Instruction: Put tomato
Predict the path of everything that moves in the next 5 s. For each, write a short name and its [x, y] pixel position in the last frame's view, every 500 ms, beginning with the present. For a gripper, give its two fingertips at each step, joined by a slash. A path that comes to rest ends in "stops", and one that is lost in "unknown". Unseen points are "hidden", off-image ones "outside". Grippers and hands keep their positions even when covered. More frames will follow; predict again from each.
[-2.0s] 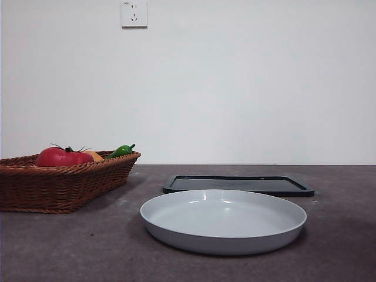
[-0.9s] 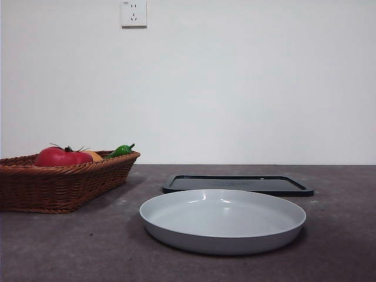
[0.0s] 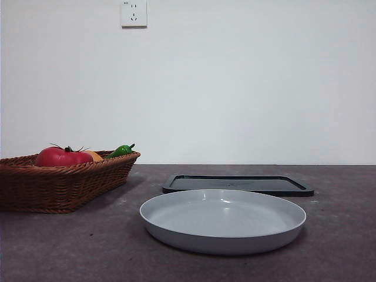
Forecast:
red tomato: [64, 168] [64, 168] [64, 168] [64, 168] [64, 168] [64, 168] [64, 168] [64, 168] [64, 168] [83, 113] [130, 68]
left gripper: outside outside outside outside [57, 63]/[10, 83] [78, 120]/[35, 124] [86, 150]/[45, 150] [87, 166]/[43, 164] [83, 168]/[50, 163] [100, 107]/[66, 107] [145, 57]/[109, 67]

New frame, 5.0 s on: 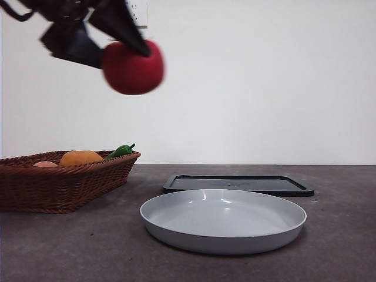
red tomato: [133, 67] [203, 120] [220, 193] [220, 196] [223, 194] [225, 194] [224, 194] [224, 194] stops
left gripper: [148, 55]/[112, 66] [222, 109]/[180, 117] [240, 186]/[197, 182] [242, 186]/[193, 186] [200, 82]/[159, 105] [83, 10]/[43, 42] outside outside outside outside outside
right gripper: outside outside outside outside outside outside outside [258, 51]/[294, 88] [224, 108]/[261, 131] [194, 156]/[239, 168] [194, 192]/[245, 188]

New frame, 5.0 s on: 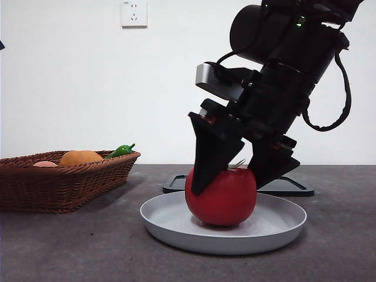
red tomato: [221, 194] [215, 153] [223, 118] [230, 166] stops
right gripper: [194, 194]/[246, 189] [193, 151]/[239, 147] [207, 117]/[242, 115] [214, 165]/[246, 162] [211, 155]/[245, 157] [223, 80]/[260, 88] outside outside outside outside outside

